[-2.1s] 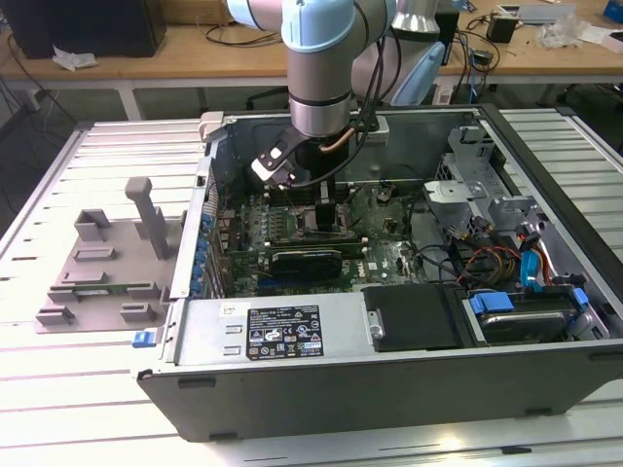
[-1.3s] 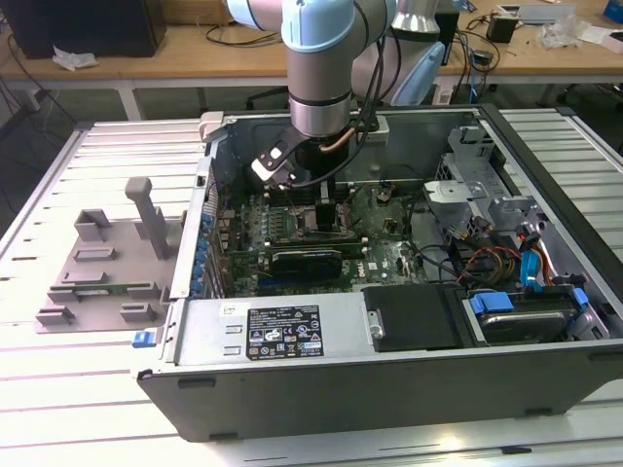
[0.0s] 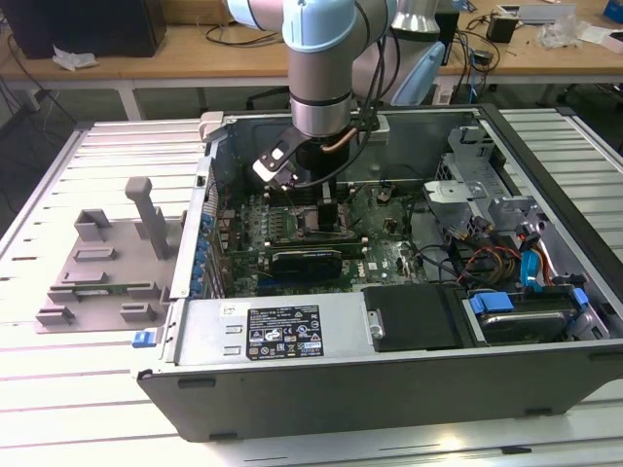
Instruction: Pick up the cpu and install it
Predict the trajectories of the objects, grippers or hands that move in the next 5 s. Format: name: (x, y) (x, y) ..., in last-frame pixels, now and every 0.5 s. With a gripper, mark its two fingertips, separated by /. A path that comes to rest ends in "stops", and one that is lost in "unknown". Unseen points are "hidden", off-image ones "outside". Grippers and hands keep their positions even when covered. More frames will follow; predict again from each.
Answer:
gripper: (325, 231)/(323, 212) (326, 231)/(323, 212) (326, 231)/(323, 212) (326, 232)/(323, 210) (326, 229)/(323, 206) (326, 227)/(323, 205) (325, 222)/(324, 212) stops

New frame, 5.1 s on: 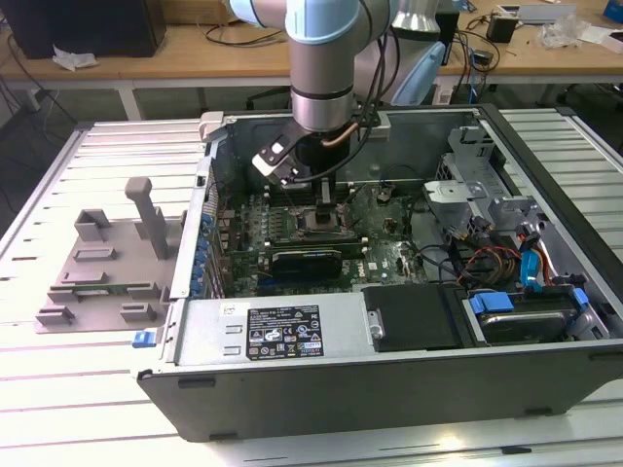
gripper: (322, 220)/(322, 220) (322, 219)/(321, 219) (321, 220)/(321, 220) (321, 221)/(321, 221) (322, 216)/(322, 216) (322, 212)/(322, 212) (322, 205)/(322, 205) (323, 196)/(323, 196) stops

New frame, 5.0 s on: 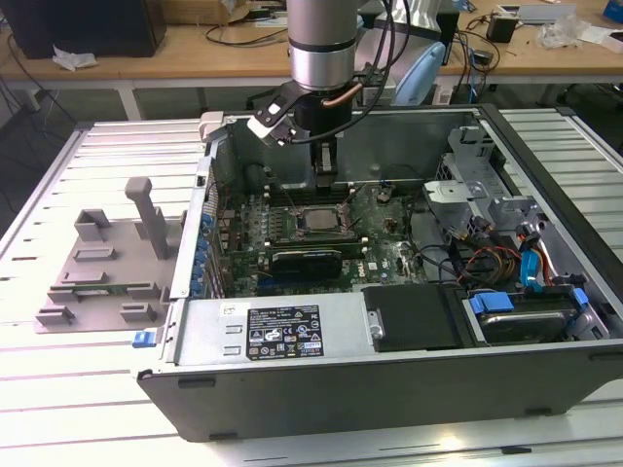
gripper: (323, 195)/(323, 195) (323, 195)/(323, 195) (323, 191)/(323, 191) (323, 185)/(323, 185) (327, 180)/(327, 180) (342, 180)/(342, 180) (360, 180)/(360, 179) (374, 179)/(374, 179) (384, 179)/(384, 179) (383, 184)/(383, 183) (382, 189)/(382, 189)

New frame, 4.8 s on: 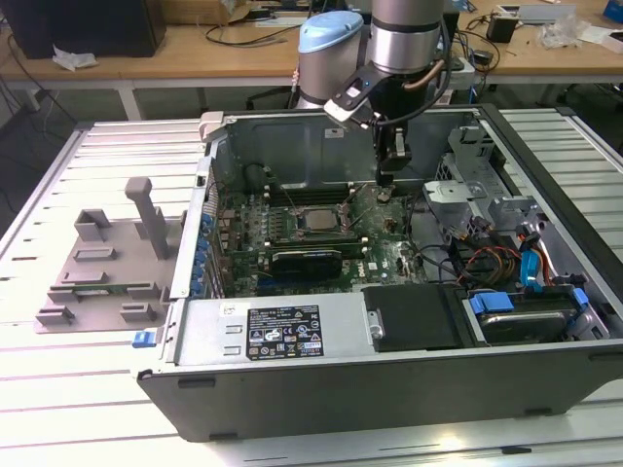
gripper: (382, 187)/(382, 186) (382, 192)/(382, 191) (381, 197)/(381, 197) (380, 202)/(380, 201) (379, 201)/(379, 201) (372, 201)/(372, 201) (363, 201)/(363, 200) (362, 200)/(362, 200) (359, 200)/(359, 200) stops

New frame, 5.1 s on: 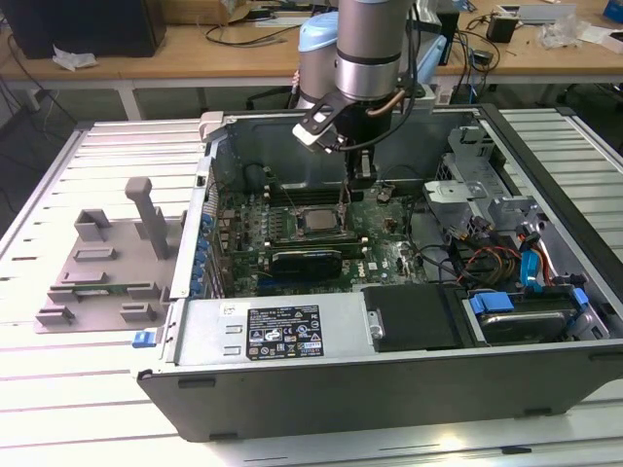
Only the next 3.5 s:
metal CPU socket load plate: (344, 203) (343, 203) (339, 206) (329, 213) (321, 218) stops

